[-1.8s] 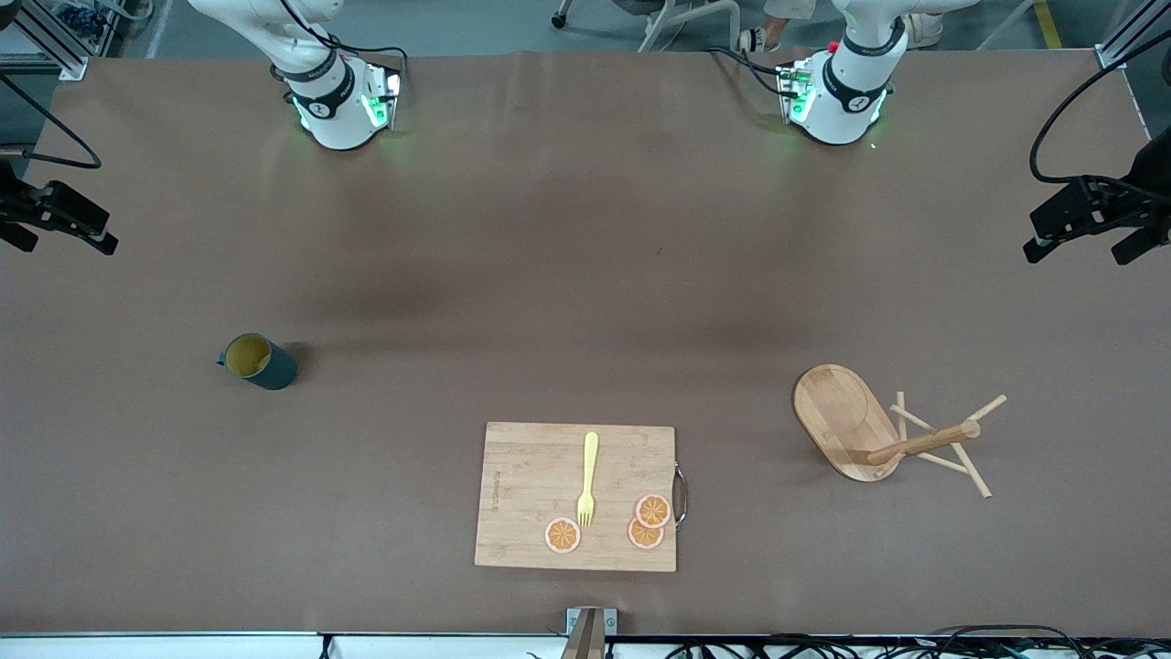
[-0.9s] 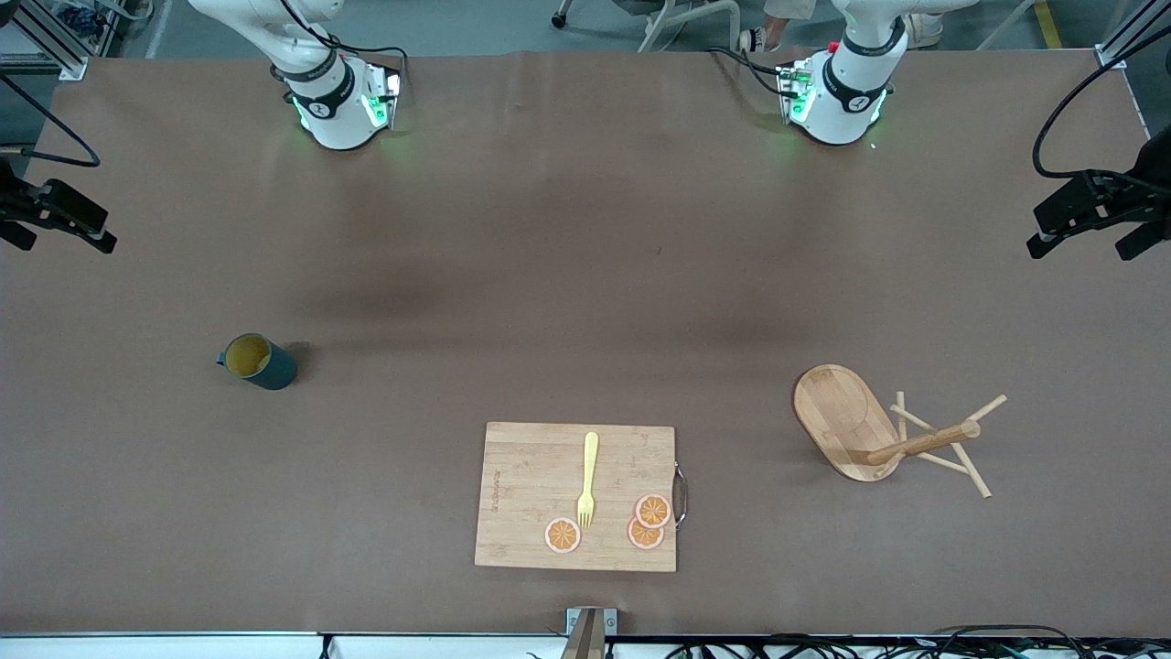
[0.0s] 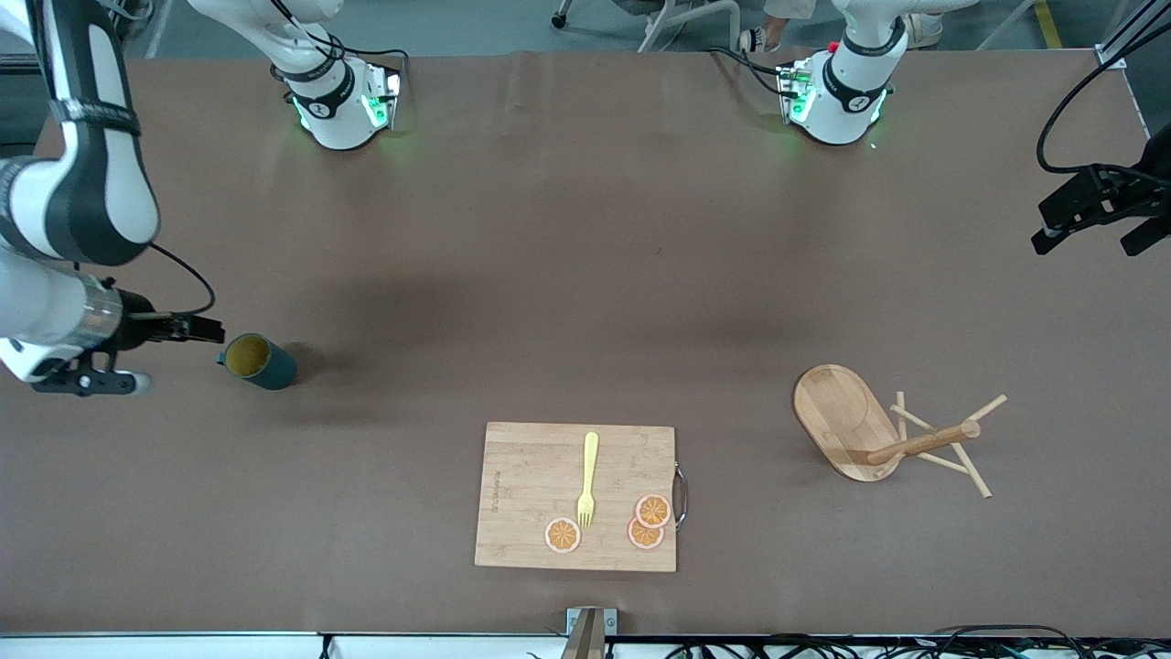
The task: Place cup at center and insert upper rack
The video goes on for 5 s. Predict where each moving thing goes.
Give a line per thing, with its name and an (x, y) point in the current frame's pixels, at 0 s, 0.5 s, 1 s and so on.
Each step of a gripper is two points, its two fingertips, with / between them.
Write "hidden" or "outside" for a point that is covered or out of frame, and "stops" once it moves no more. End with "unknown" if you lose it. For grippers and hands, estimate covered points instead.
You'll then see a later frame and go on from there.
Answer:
dark teal cup: (258, 361) (258, 361) (258, 361) (258, 361) (259, 361) (265, 366) (293, 369) (364, 366) hidden hidden hidden
robot's right gripper: (161, 334)/(218, 335) (210, 352)/(263, 351) (233, 362)/(282, 361) (247, 359)/(293, 358) (264, 361)/(289, 361) (278, 361)/(280, 361) (292, 364)/(295, 364) (378, 358)/(381, 358) (479, 333)/(482, 333) (563, 300)/(565, 300) (610, 276)/(613, 276)

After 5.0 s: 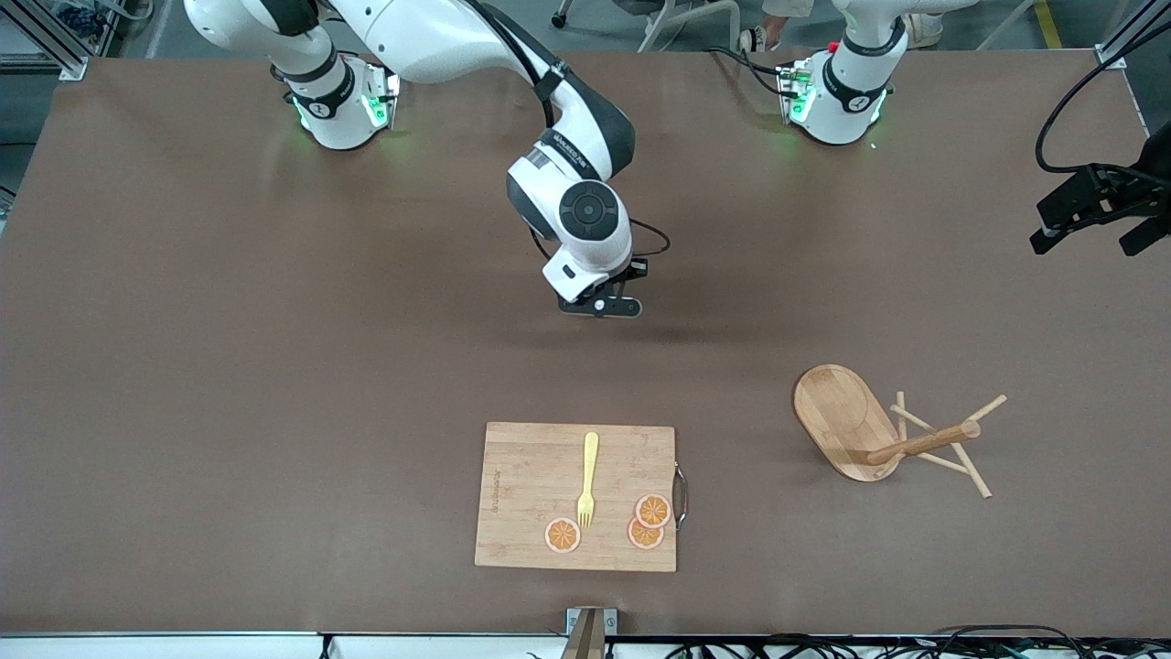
robot's left gripper: (1038, 248)/(1120, 249) (1041, 249)/(1124, 250) (1033, 270)/(1114, 271) (988, 273)/(1064, 271) (953, 272)/(1027, 267) (896, 262)/(968, 255) (780, 228)/(850, 217) (694, 197)/(760, 182) (605, 175)/(663, 157) (541, 196)/(593, 174) (508, 219)/(555, 195)
robot's right gripper: (609, 276)/(612, 276) (619, 295)/(621, 296) (611, 298)/(624, 300) (597, 295)/(645, 301) (527, 310)/(582, 325) (337, 371)/(391, 397) (171, 365)/(234, 387) (29, 321)/(100, 338) outside/(72, 310) (8, 300)/(85, 303) (12, 299)/(88, 304)

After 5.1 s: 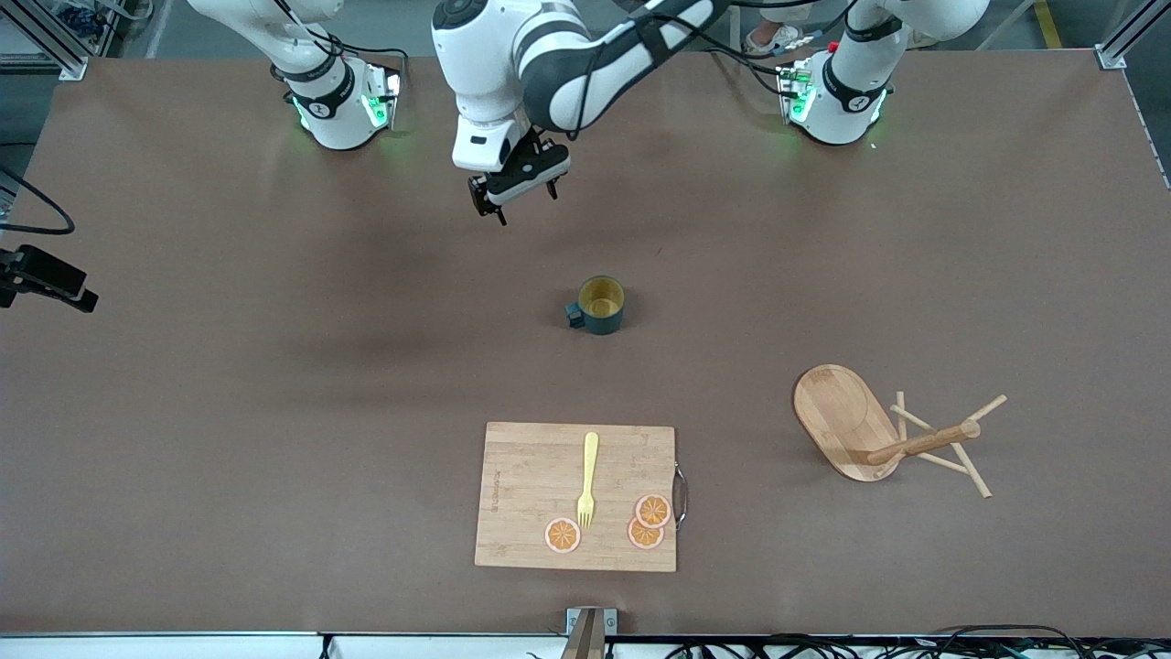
robot's left gripper: (503, 219)/(549, 195) (503, 232)/(546, 209) (502, 241)/(545, 222) (512, 257)/(554, 240) (526, 276)/(568, 258) (525, 289)/(568, 273) (531, 300)/(575, 284) (531, 310)/(573, 295) (530, 314)/(572, 301) (531, 324)/(573, 312) (532, 328)/(572, 316)
robot's right gripper: (13, 300)/(90, 304) (13, 302)/(90, 307) (17, 305)/(93, 309) (15, 305)/(93, 310) (9, 306)/(88, 311) (4, 312)/(83, 317) (4, 312)/(83, 317) (8, 314)/(86, 318) (8, 315)/(85, 320) (31, 292)/(106, 296) (44, 269)/(118, 273)

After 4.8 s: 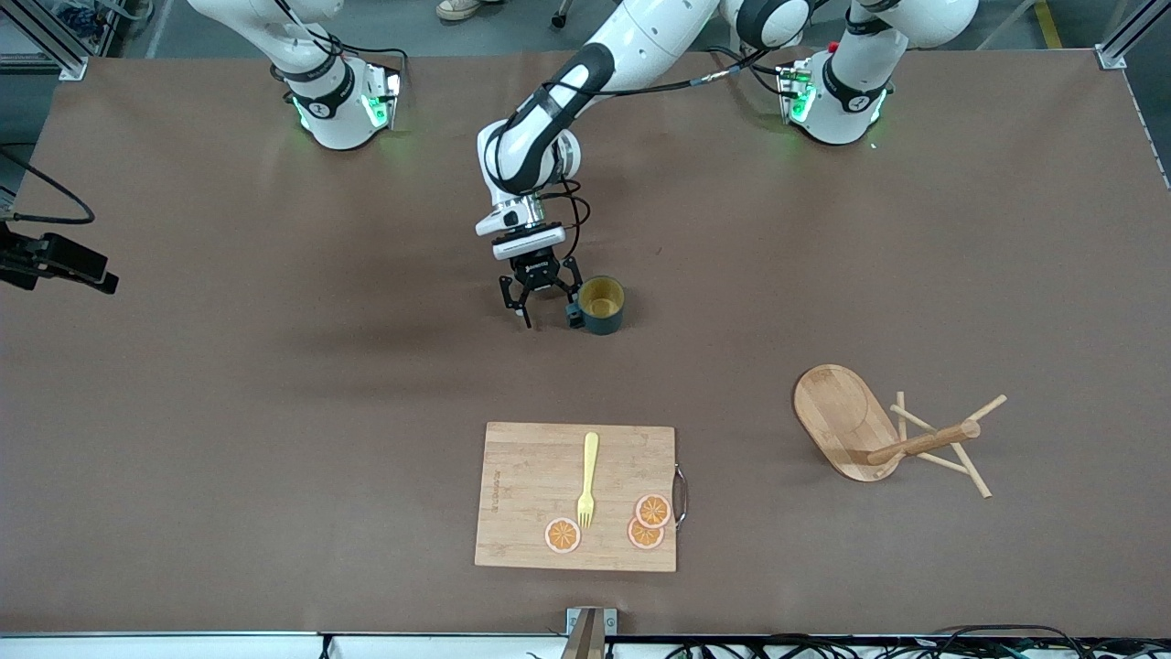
dark teal cup: (598, 306) (599, 307) (598, 309) (590, 313) (581, 311) (573, 302) (580, 295) (593, 287) (620, 305) (648, 323) (678, 336)
robot's left gripper: (531, 326)/(572, 314) (532, 329)/(573, 317) (539, 333)/(574, 323) (549, 334)/(566, 330) (553, 333)/(557, 332) (539, 324)/(542, 322) (540, 321)/(544, 319) (550, 316)/(553, 313) (574, 338)/(577, 335) (608, 354)/(610, 351) (637, 364)/(639, 361)

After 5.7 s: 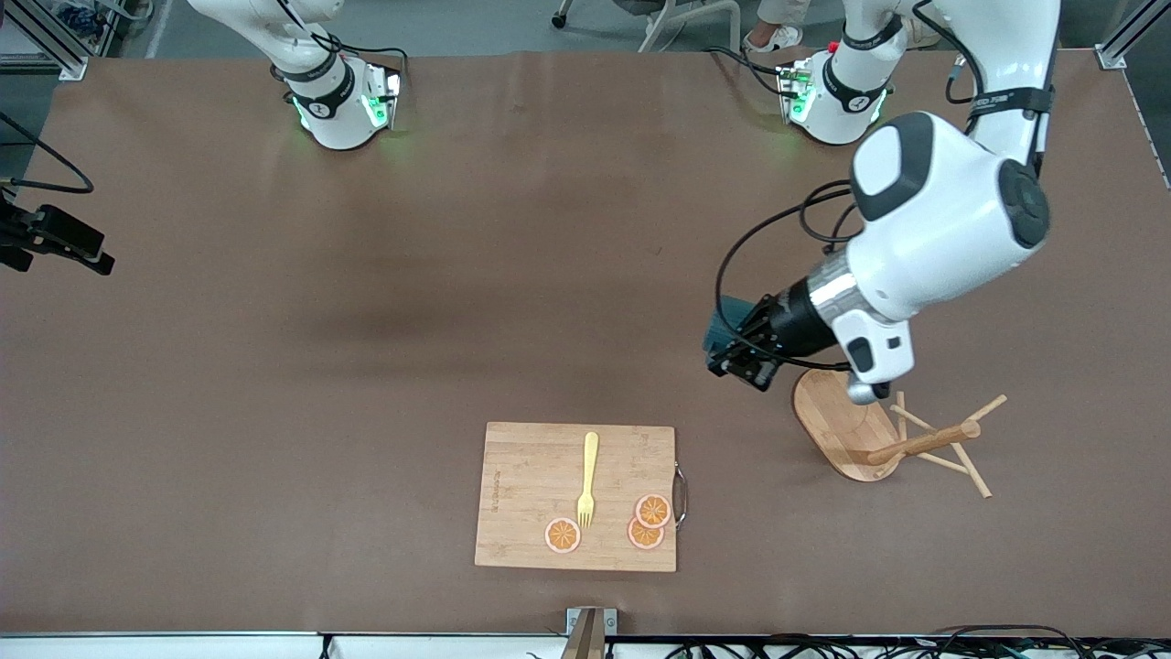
dark teal cup: (739, 331) (807, 348) (826, 361) (840, 366) (855, 373) (868, 383) (880, 394) (887, 399) (895, 407) (889, 414) (892, 416)
robot's left gripper: (712, 370)/(713, 366) (791, 390)/(791, 386) (812, 403)/(812, 399) (833, 406)/(833, 402) (839, 411)/(839, 407) (857, 422)/(857, 419) (861, 429)/(861, 425) (875, 437)/(875, 433) (883, 442)/(883, 438) (887, 450)/(886, 437) (911, 474)/(906, 425)

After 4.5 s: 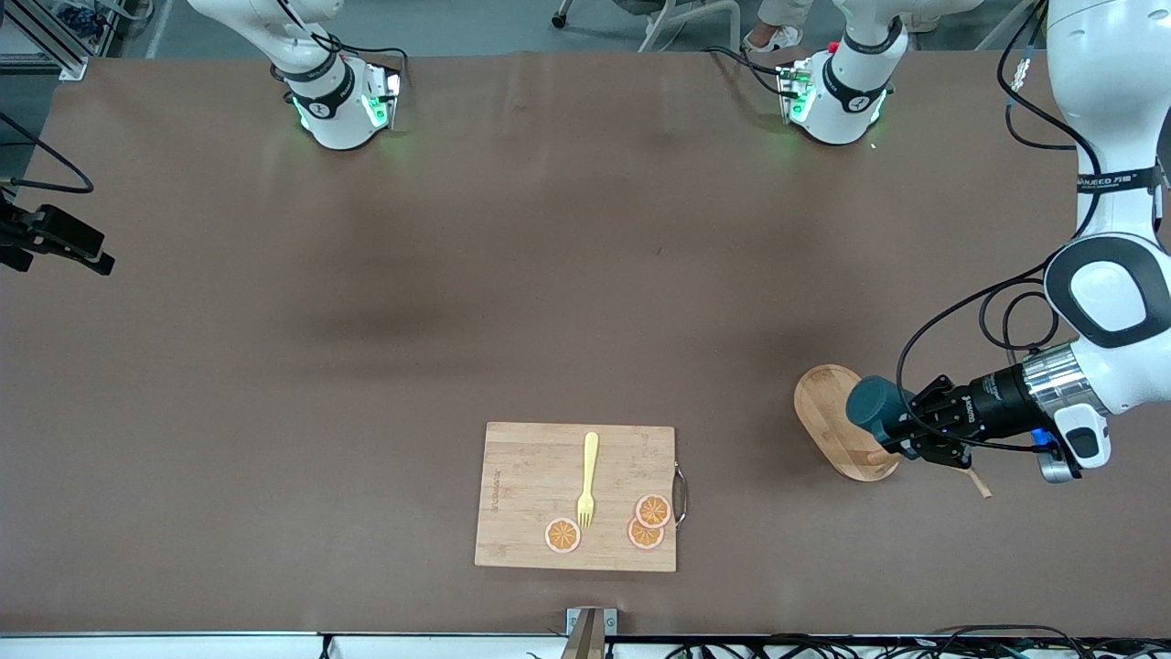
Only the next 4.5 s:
robot's left gripper: (887, 449)/(886, 437) (910, 473)/(905, 426) (963, 460)/(968, 411) (990, 395)/(1027, 364) (1017, 302)/(1082, 296) (1028, 272)/(1099, 271) (1061, 264)/(1144, 268) (1037, 263)/(1116, 263) stops

